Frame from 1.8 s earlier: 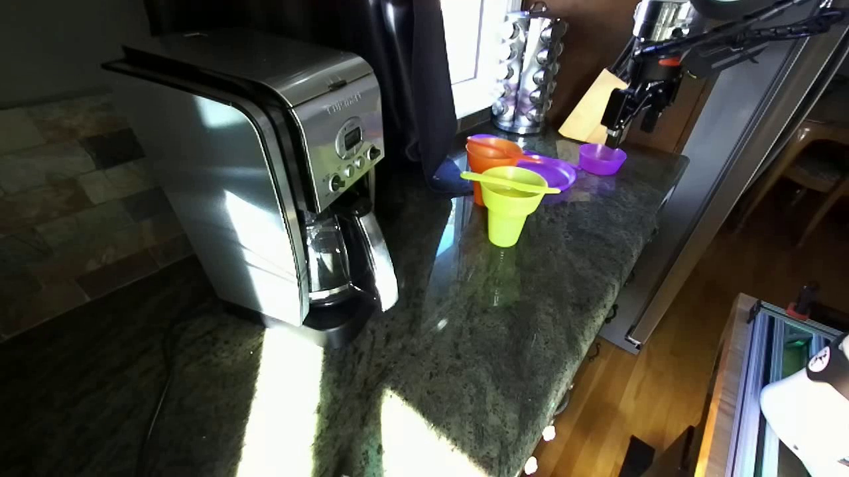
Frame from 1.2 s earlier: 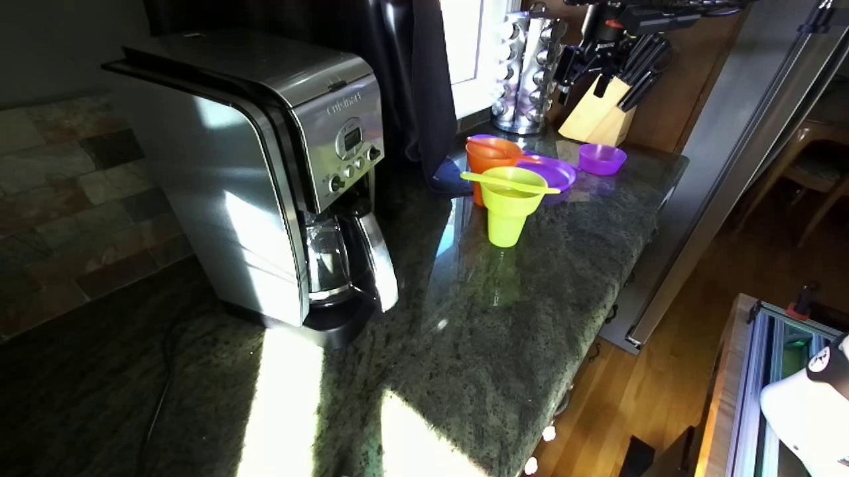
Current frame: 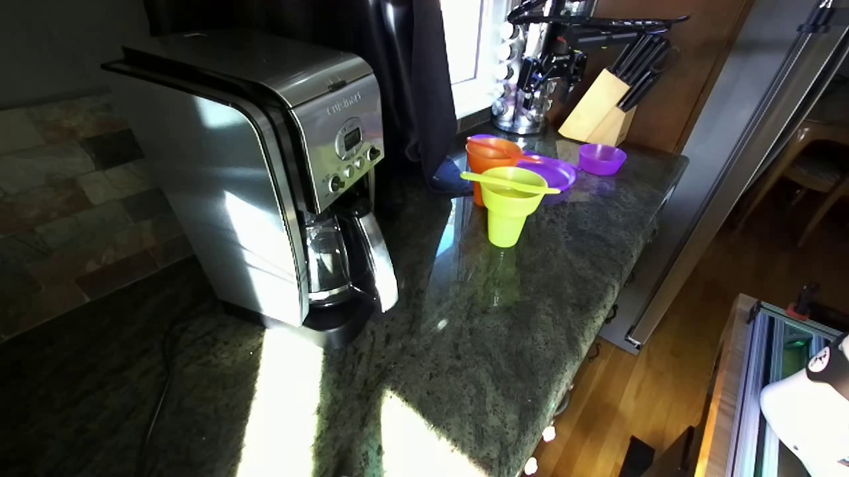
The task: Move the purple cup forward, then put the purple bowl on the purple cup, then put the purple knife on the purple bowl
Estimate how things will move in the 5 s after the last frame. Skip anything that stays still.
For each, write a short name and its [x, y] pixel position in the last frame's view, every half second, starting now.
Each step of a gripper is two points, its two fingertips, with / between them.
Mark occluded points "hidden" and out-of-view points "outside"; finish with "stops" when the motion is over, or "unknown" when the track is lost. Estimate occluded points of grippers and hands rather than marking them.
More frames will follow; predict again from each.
purple cup: [487, 154] [487, 154] [487, 154] [487, 154] [487, 154] [487, 150] [512, 147] [539, 143] [560, 160] [581, 179] [577, 192]
gripper: [560, 102]/[528, 108] [532, 113]/[503, 118] [518, 122]/[490, 126] [510, 130]/[483, 135] [506, 142]/[491, 145] [499, 143]/[498, 144] [508, 137]/[507, 138] [547, 135]/[546, 136] [583, 149]/[583, 149] [590, 168]/[589, 169] [583, 182]/[582, 182]

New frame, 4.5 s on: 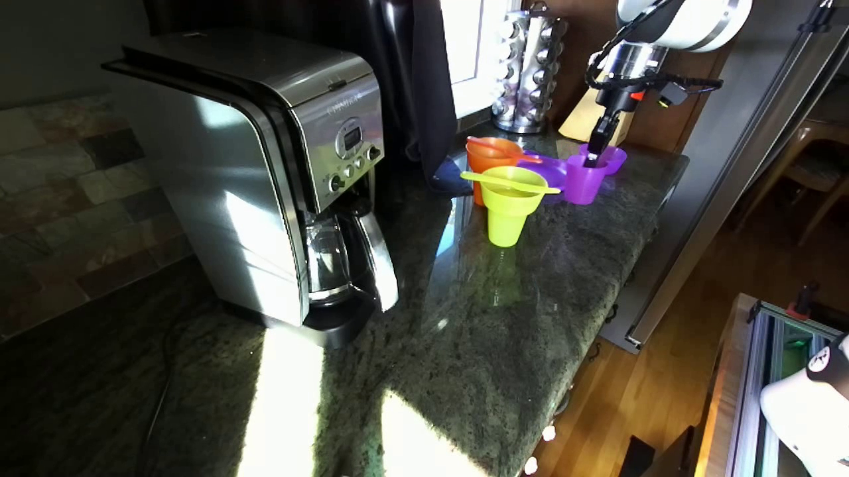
gripper: [589, 170]/[589, 170] [583, 182]/[582, 183] [586, 182]/[585, 182] [595, 179]/[594, 179] [597, 184]/[595, 185] [597, 177]/[584, 183] [611, 153]/[583, 153] [624, 145]/[590, 139] [623, 153]/[588, 144] [627, 158]/[592, 150] [625, 166]/[594, 159]

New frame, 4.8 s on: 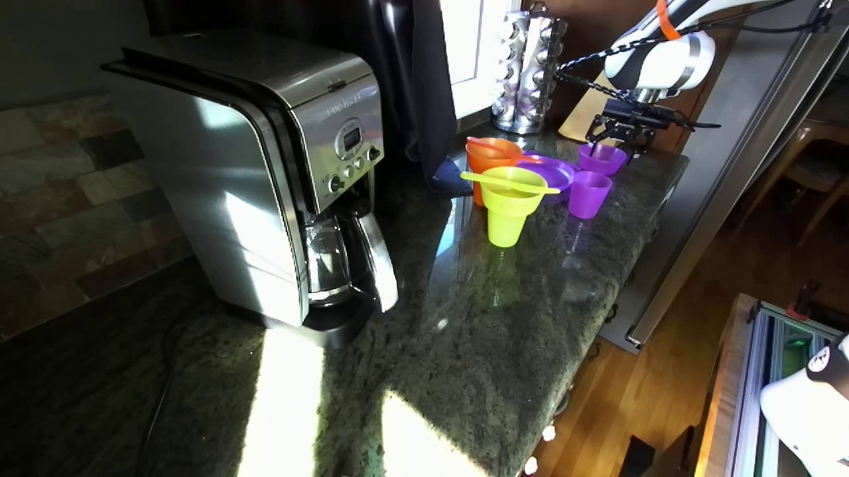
purple bowl: [601, 159] [595, 158] [585, 156] [583, 151] [593, 143] [591, 146] [590, 150] [595, 153] [599, 154] [602, 155] [605, 157]
gripper: [627, 163]/[593, 155] [616, 166]/[598, 162] [602, 159]/[601, 159] [605, 154]/[604, 154] [620, 141]/[619, 140] [609, 145]/[608, 145] [608, 148]/[607, 148] [609, 148]/[608, 148] [615, 151]/[614, 151] stops

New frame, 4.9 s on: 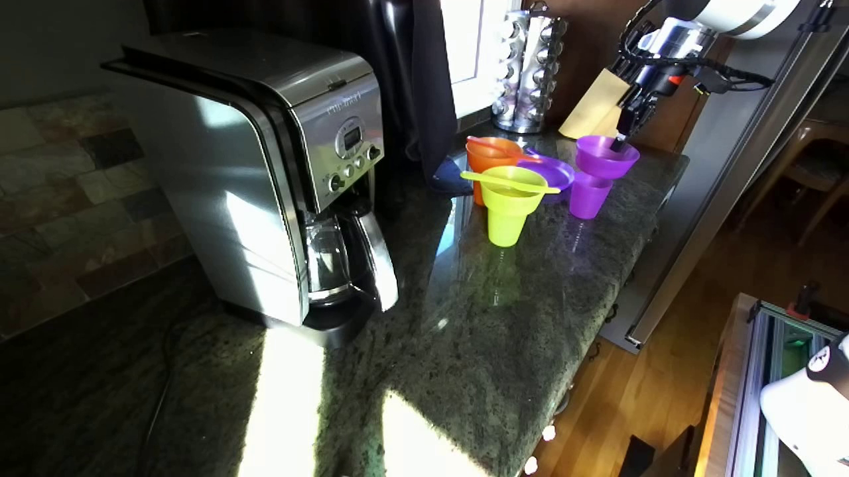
gripper: [616, 151]/[615, 151] [616, 153]/[615, 154] [616, 156]/[615, 156] [615, 156]/[614, 157] [614, 157]/[613, 157] [614, 157]/[613, 157] [615, 158]/[614, 158] [617, 157]/[613, 158] [623, 151]/[611, 155] [628, 128]/[606, 124] [626, 124]/[603, 120]

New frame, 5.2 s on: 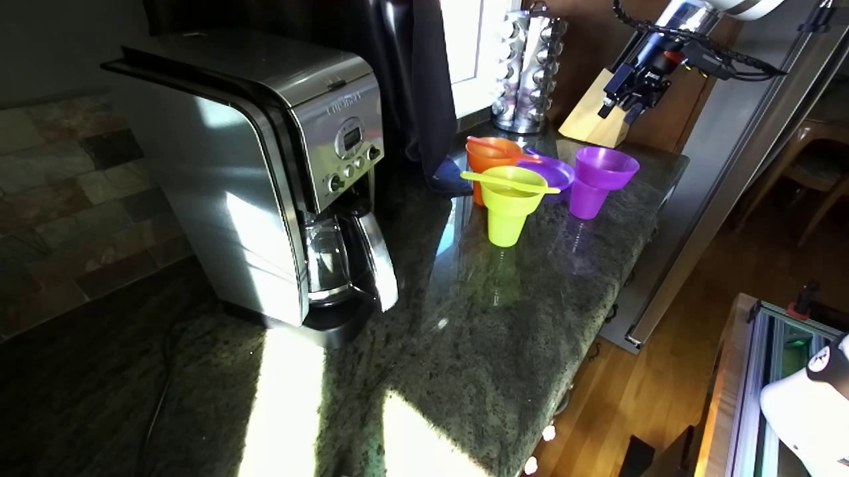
gripper: [626, 122]/[602, 118] [611, 115]/[582, 110] [592, 115]/[564, 114] [581, 123]/[554, 127] [569, 134]/[544, 138] [563, 142]/[537, 146] [560, 148]/[533, 152] [557, 150]/[532, 152] [553, 154]/[530, 156] [548, 156]/[535, 157] [545, 156]/[540, 157]

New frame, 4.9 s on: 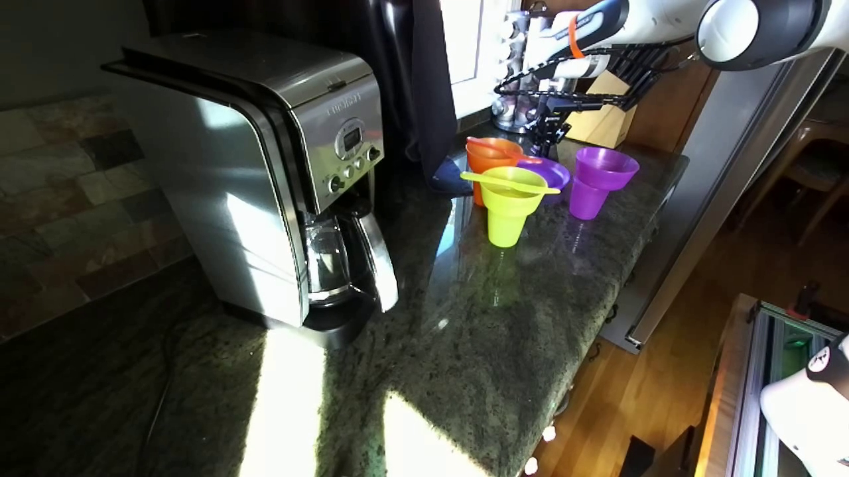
purple knife: [548, 162] [555, 158] [563, 146] [578, 132] [598, 123] [614, 123] [620, 131] [613, 141] [612, 146] stops
gripper: [545, 156]/[540, 157] [551, 153]/[545, 153] [561, 141]/[555, 142] [575, 129]/[569, 130] [591, 119]/[586, 119] [606, 118]/[601, 119] [608, 128]/[603, 128] [601, 136]/[596, 137] [598, 141]/[593, 142] stops

